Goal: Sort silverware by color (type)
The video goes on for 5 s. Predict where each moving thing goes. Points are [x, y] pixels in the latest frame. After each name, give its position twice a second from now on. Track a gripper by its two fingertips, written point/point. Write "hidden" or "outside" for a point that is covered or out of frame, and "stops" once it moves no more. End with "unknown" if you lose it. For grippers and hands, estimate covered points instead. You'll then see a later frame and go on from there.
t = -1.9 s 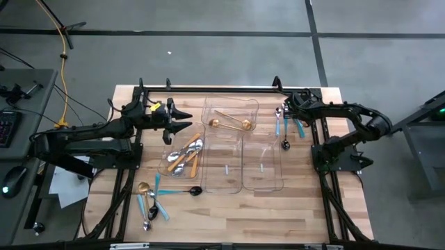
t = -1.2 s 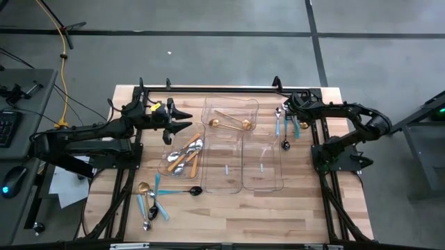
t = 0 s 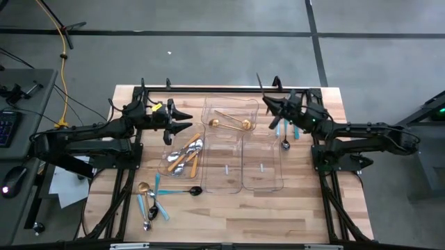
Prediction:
gold spoon: [264, 94] [262, 98] [261, 100] [260, 100] [260, 100] [256, 101] [237, 106] [231, 112] [234, 116] [236, 118] [238, 120]
robot's right gripper: [263, 97]/[263, 97] [261, 101]/[261, 101] [260, 103]/[260, 103] [260, 104]/[260, 104] [260, 103]/[260, 103] [258, 103]/[258, 103] [234, 106]/[234, 106] [231, 112]/[231, 112] [237, 114]/[237, 114] [239, 118]/[239, 118] [239, 118]/[239, 117]

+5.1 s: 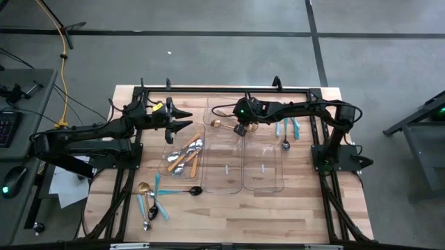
robot's left gripper: [192, 115]/[193, 121] [192, 115]/[193, 121] [192, 116]/[193, 122] [192, 114]/[193, 121] [192, 113]/[192, 120] [192, 113]/[192, 120] [192, 113]/[192, 120] [192, 114]/[192, 120] [186, 157]/[181, 163] [180, 183]/[175, 189] [164, 213]/[160, 221]
robot's right gripper: [239, 118]/[239, 117] [236, 116]/[237, 115] [238, 106]/[239, 105] [248, 113]/[249, 112] stops

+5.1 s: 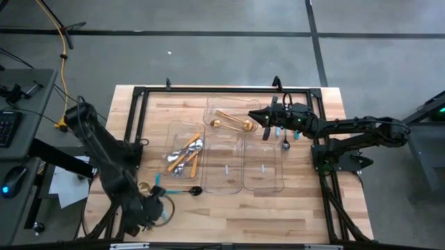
gold spoon: [146, 199] [146, 199] [146, 199] [146, 199] [147, 200] [151, 202] [154, 203] [165, 205] [182, 174] [198, 128] [208, 120]
silver spoon with light blue handle: [159, 205] [159, 205] [159, 205] [159, 205] [159, 204] [161, 201] [163, 199] stops
robot's left gripper: [159, 217]/[154, 224] [151, 204]/[146, 210] [150, 202]/[145, 208] [150, 203]/[145, 208] [149, 204]/[146, 207] [148, 205]/[147, 205] [151, 204]/[151, 204] [170, 212]/[170, 212] [190, 186]/[190, 186] [205, 122]/[205, 123] [212, 122]/[212, 122]

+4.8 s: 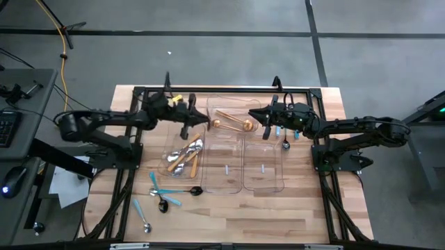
gold spoon: [209, 122] [206, 117] [203, 111] [203, 111] [203, 111] [203, 111] [203, 111] [207, 112] [222, 113] stops
robot's left gripper: [211, 120]/[210, 120] [209, 117]/[209, 117] [205, 111]/[205, 111] [205, 111]/[205, 111] [205, 111]/[205, 111] [205, 111]/[205, 111] [205, 110]/[205, 111] [207, 109]/[207, 110] [225, 109]/[225, 110] [228, 111]/[228, 111] [223, 112]/[223, 113]

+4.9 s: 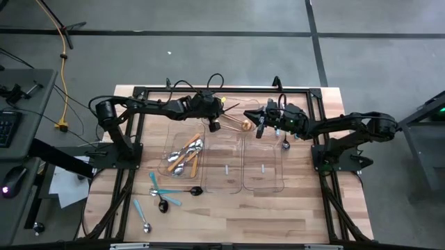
robot's left gripper: [222, 112]/[222, 112] [224, 114]/[224, 114] [224, 113]/[224, 114] [223, 113]/[224, 115] [212, 113]/[212, 114] [180, 114]/[180, 114] [183, 115]/[183, 115] stops
robot's right gripper: [244, 113]/[244, 112] [244, 113]/[244, 111] [244, 113]/[244, 112] [244, 113]/[244, 112] [244, 114]/[244, 112] [245, 108]/[245, 107] [249, 102]/[249, 101] [280, 96]/[281, 96] [287, 111]/[288, 110] [292, 109]/[293, 109] [297, 111]/[298, 111]

